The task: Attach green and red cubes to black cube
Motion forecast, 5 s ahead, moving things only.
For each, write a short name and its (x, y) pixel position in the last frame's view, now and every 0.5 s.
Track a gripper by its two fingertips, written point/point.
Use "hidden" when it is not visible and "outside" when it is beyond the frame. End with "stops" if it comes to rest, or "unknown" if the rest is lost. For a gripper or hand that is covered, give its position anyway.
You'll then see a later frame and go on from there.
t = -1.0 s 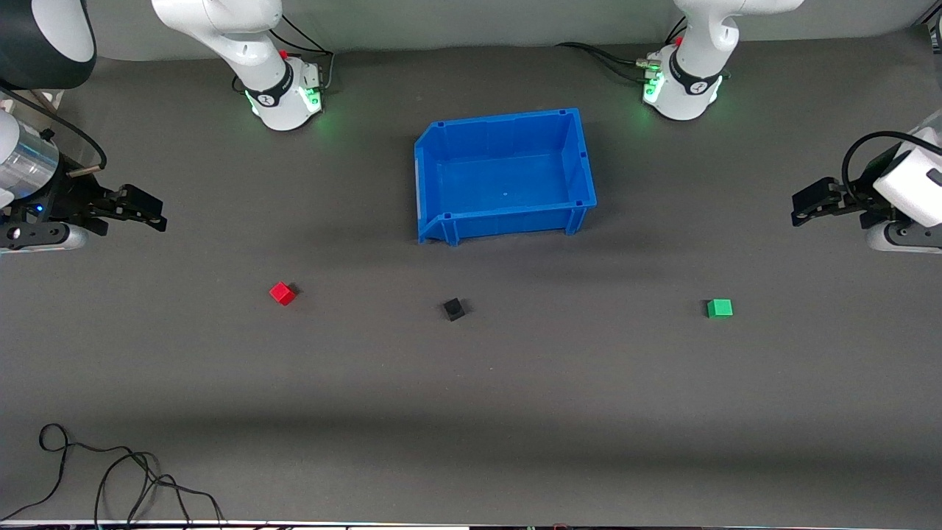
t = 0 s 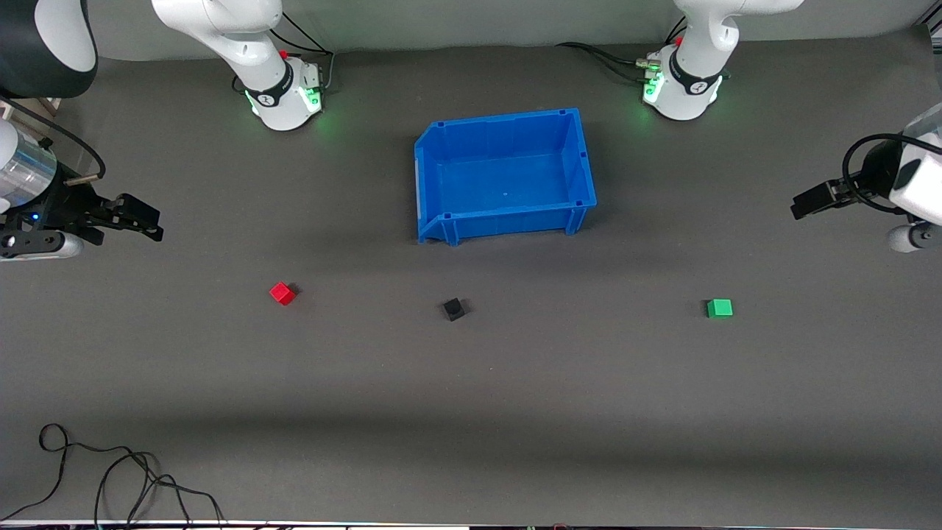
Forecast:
green cube: (720, 308) (720, 308) (720, 308) (720, 308) (720, 308) (720, 308) (720, 308) (720, 308) (720, 308) (720, 318) (642, 336)
robot's left gripper: (796, 213)/(854, 198) (808, 224)/(837, 182) (804, 253)/(800, 203) (784, 276)/(770, 231) (750, 299)/(742, 258) (742, 310)/(735, 271) (737, 318)/(728, 281) (732, 325)/(723, 288) (725, 318)/(720, 301) (725, 329)/(720, 314) (649, 353)/(645, 337)
robot's right gripper: (105, 240)/(159, 236) (92, 255)/(142, 256) (138, 238)/(167, 267) (184, 244)/(196, 284) (220, 250)/(226, 290) (243, 259)/(249, 297) (250, 266)/(269, 297) (247, 279)/(270, 306) (258, 284)/(280, 311) (271, 288)/(284, 304) (272, 292)/(281, 303)

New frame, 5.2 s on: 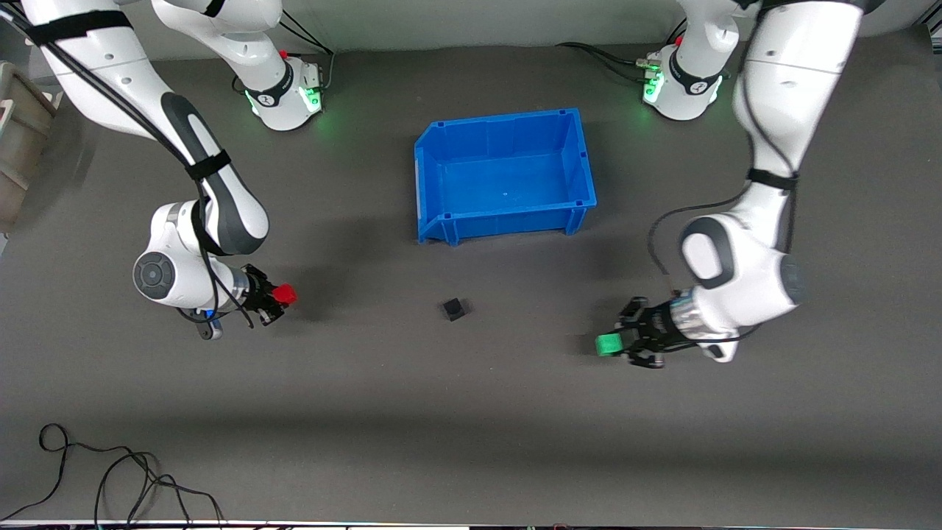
red cube: (284, 294) (350, 298) (417, 303) (435, 304) (439, 308) (439, 311) stops
green cube: (609, 343) (532, 328) (493, 311) (479, 305) (476, 305) (474, 307) (473, 310) stops
robot's left gripper: (611, 354)/(608, 338) (531, 337)/(527, 322) (494, 318)/(490, 303) (482, 311)/(478, 297) (480, 312)/(476, 298) (474, 313)/(471, 299) (476, 319)/(473, 305) (475, 320)/(472, 306) (513, 347)/(507, 310) (606, 347)/(615, 306) (731, 318)/(758, 284)
robot's right gripper: (279, 292)/(286, 306) (346, 294)/(348, 310) (417, 297)/(418, 313) (432, 299)/(435, 314) (432, 303)/(435, 318) (435, 307)/(436, 322) (439, 300)/(442, 322) (421, 307)/(422, 347) (324, 293)/(327, 336) (212, 255)/(233, 293) (153, 229)/(193, 254)

